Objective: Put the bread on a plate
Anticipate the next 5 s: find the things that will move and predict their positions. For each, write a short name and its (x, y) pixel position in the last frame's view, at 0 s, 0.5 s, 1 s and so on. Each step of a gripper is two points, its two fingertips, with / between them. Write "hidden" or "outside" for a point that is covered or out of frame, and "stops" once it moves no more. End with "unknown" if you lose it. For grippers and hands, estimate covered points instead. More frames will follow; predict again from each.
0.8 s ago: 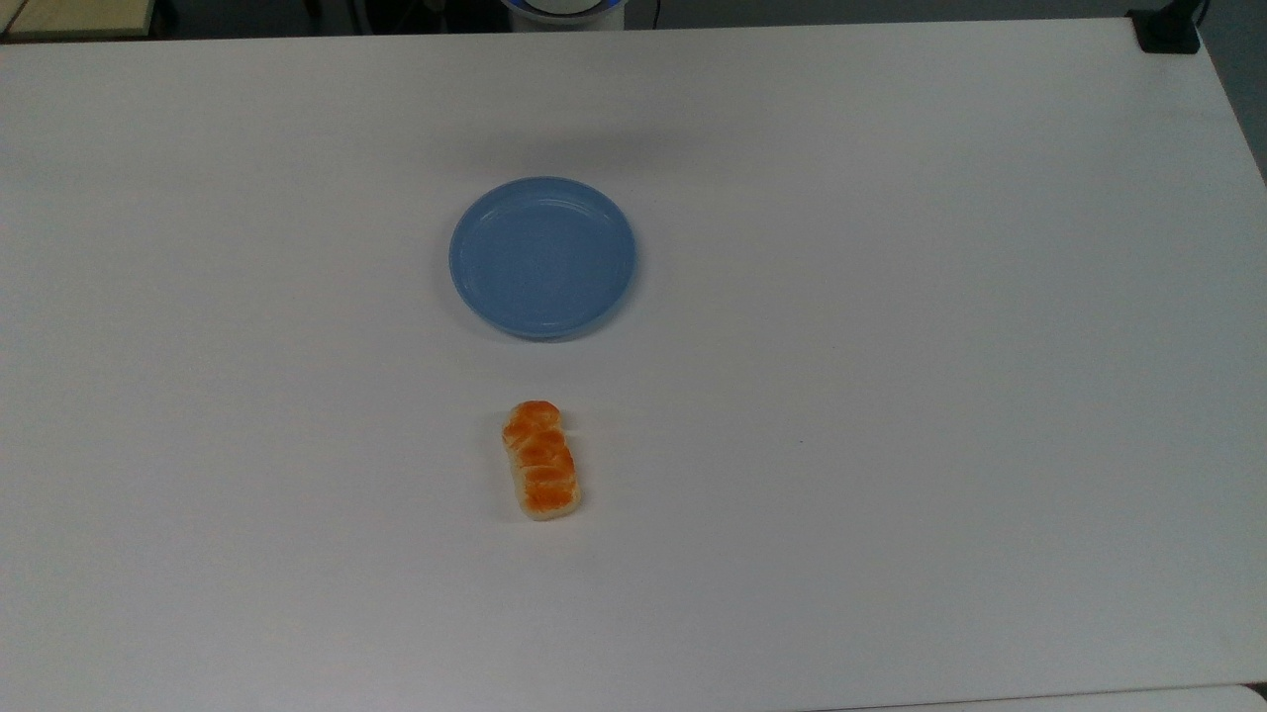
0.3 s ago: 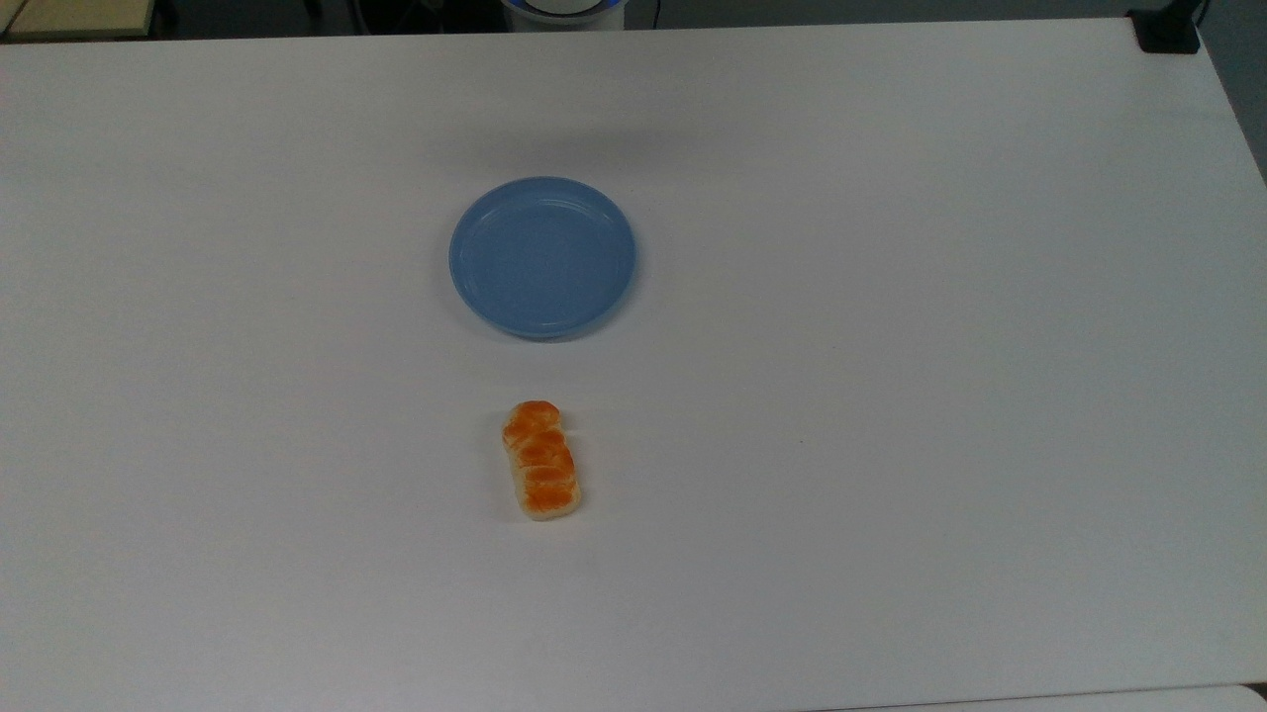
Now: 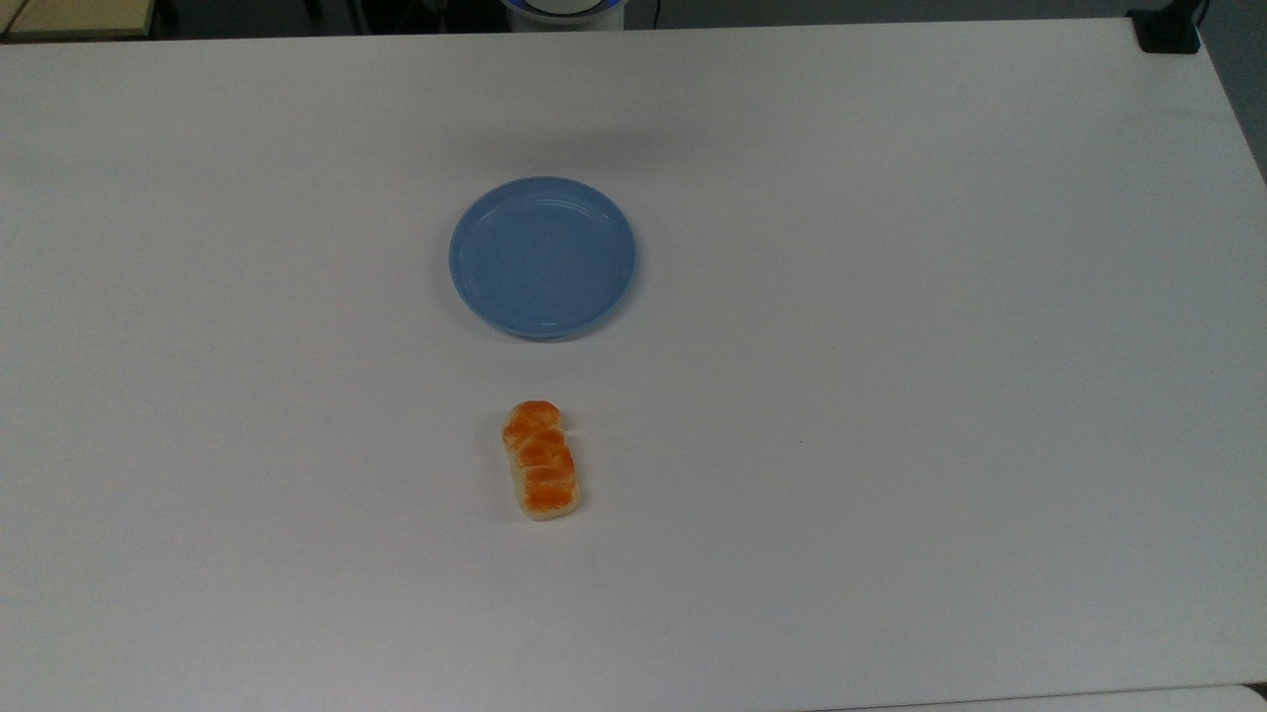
golden bread roll: (542, 461) (542, 461) (542, 461) (542, 461) (542, 461) (542, 461) (542, 461) (542, 461) (542, 461) (533, 467) (515, 381)
black two-finger gripper: outside outside (331, 47)/(459, 54) (344, 106)/(468, 116) (403, 251)/(520, 257) (476, 361)/(585, 365) (496, 424)/(601, 428) (487, 444)/(589, 448) (480, 448)/(576, 452) (499, 458)/(556, 459) (486, 370)/(539, 372)

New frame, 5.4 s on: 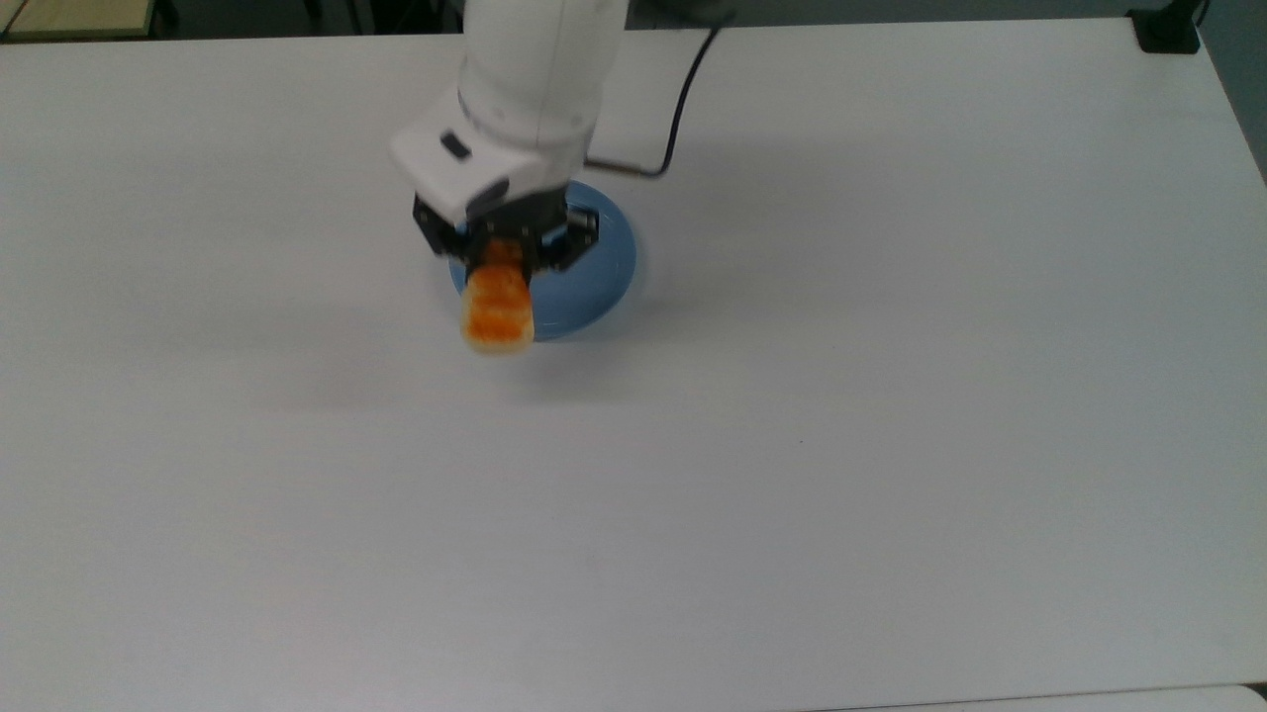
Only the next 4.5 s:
golden bread roll: (499, 293) (532, 211) (557, 211) (559, 232) stops
black two-finger gripper: (467, 279)/(529, 283) (501, 197)/(560, 201) (528, 199)/(584, 203) (521, 208)/(590, 215) (502, 209)/(590, 220) (434, 141)/(540, 165) outside outside outside outside

